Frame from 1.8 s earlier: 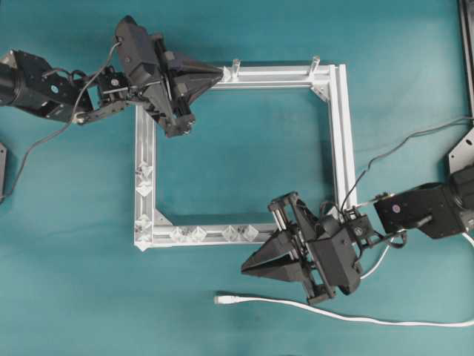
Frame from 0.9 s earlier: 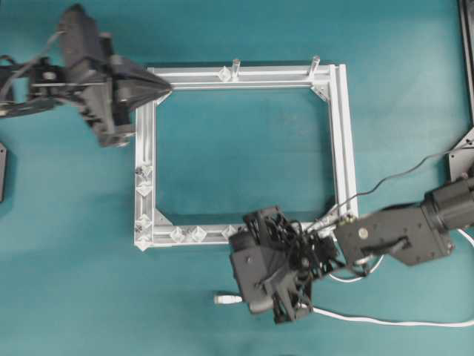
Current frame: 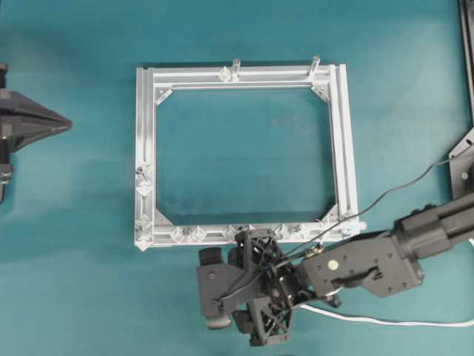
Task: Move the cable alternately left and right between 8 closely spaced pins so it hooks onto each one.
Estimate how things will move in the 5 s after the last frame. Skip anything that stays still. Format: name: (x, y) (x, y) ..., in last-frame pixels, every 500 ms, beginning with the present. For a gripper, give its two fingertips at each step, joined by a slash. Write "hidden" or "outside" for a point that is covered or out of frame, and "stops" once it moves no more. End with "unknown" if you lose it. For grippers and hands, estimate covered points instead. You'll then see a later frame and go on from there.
white cable: (378, 287) (378, 287) (378, 287) (378, 288) (389, 285) (398, 284) (397, 282) (396, 280) (395, 278) (394, 276) (389, 263)
left gripper: (72, 122)/(72, 125) (69, 125)/(69, 128) (66, 128)/(66, 131) stops
right gripper: (238, 286)/(241, 306) (240, 290)/(242, 304) (242, 294)/(243, 302) (246, 293)/(247, 298) (290, 273)/(290, 278) (340, 252)/(337, 256) (346, 241)/(341, 244) (343, 236)/(339, 238) (342, 231)/(337, 234) (340, 226)/(334, 229) (328, 191)/(323, 194)

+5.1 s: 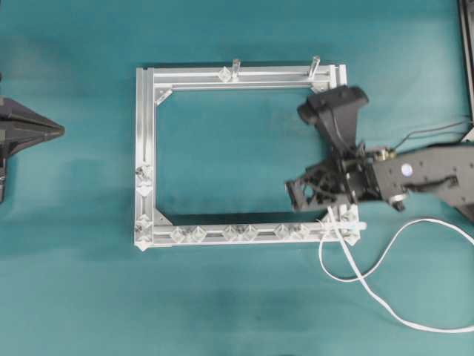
white cable: (387, 260) (384, 254) (377, 252) (373, 257) (374, 260) (375, 262) (374, 262) (371, 261) (369, 260) (360, 258) (357, 257)
right gripper: (326, 183)/(321, 185) (307, 164)/(302, 166) (279, 167)/(274, 169) (266, 192)/(261, 194) (269, 216)/(264, 218) (273, 234)/(268, 236) (274, 241)/(269, 243) (275, 268)/(270, 270) (275, 295)/(270, 297) (243, 293)/(237, 295) (227, 287)/(221, 290)

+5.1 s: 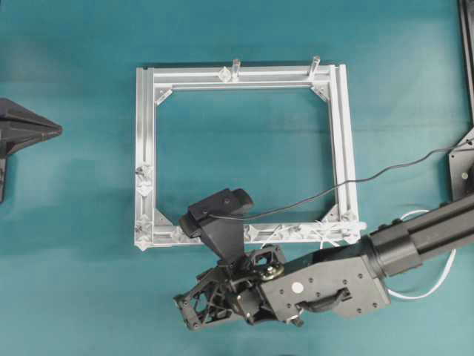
white cable: (356, 257) (358, 256) (360, 254) (360, 254) (360, 252) (357, 246) (350, 241) (343, 239) (336, 237) (338, 242) (339, 245)
right gripper: (224, 286)/(219, 289) (218, 256)/(213, 259) (217, 240)/(212, 242) (216, 235)/(211, 237) (215, 222)/(210, 224) (213, 190)/(208, 193) (205, 169)/(200, 171) (188, 168)/(183, 171) (171, 168)/(165, 170) (166, 195)/(161, 198) (165, 220)/(160, 222)

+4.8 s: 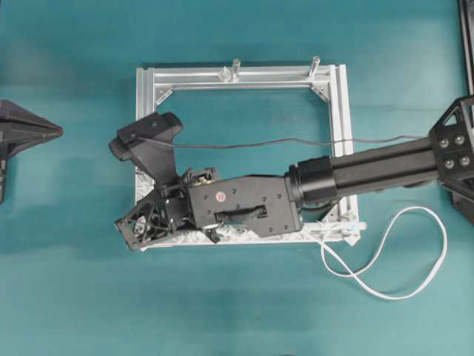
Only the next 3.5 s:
white cable: (341, 245) (337, 245) (335, 245) (334, 245) (323, 247) (316, 245) (309, 243) (302, 241)
right gripper: (165, 213)/(160, 215) (165, 229)/(160, 231) (164, 238)/(159, 240) (164, 242)/(159, 244) (163, 278)/(158, 281) (147, 275)/(142, 278) (128, 263)/(122, 265) (108, 250)/(103, 252)

